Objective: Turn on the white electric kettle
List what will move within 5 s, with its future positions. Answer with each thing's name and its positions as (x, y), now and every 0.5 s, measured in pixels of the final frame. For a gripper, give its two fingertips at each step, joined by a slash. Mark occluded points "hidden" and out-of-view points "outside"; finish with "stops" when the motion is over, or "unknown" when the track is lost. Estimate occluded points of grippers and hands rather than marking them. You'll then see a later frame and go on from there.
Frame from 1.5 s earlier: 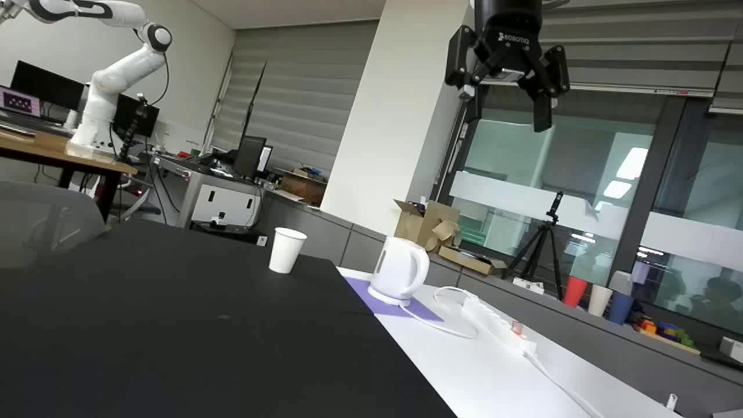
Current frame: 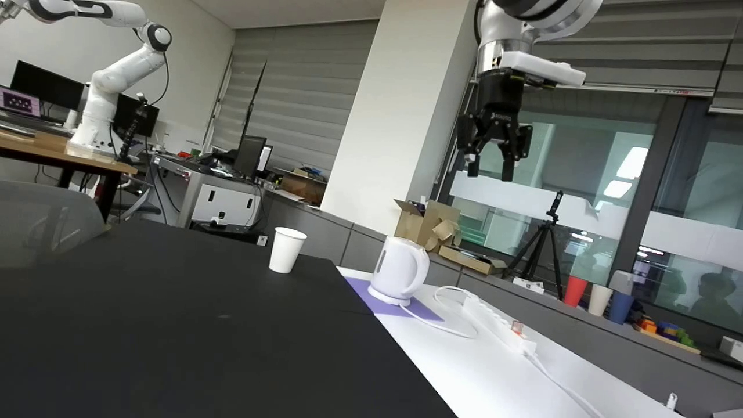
gripper: (504, 182)/(473, 178) (483, 200)/(474, 199) (464, 210)/(464, 210) (465, 209)/(465, 209) (462, 216)/(462, 216) (446, 238)/(446, 238) (435, 244)/(435, 244) (448, 244)/(447, 244) (441, 255)/(441, 255) (435, 254)/(435, 254) (432, 253)/(432, 253)

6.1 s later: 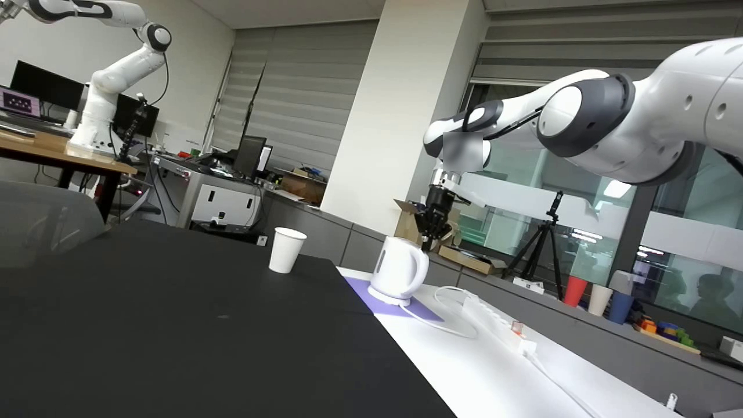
gripper: (425, 252)/(425, 252) (415, 238)/(415, 238) (417, 238)/(417, 238) (432, 251)/(432, 251) (432, 255)/(431, 255) (428, 255)/(428, 255) (428, 255)/(428, 255) (424, 248)/(424, 248) (421, 234)/(420, 234) (425, 219)/(424, 219) (436, 208)/(430, 207)

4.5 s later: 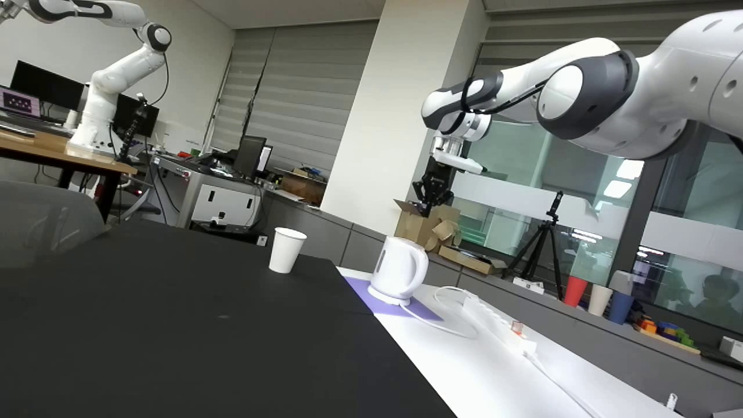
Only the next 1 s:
gripper: (425, 218)/(425, 218) (437, 208)/(430, 207) (450, 203)/(430, 201)

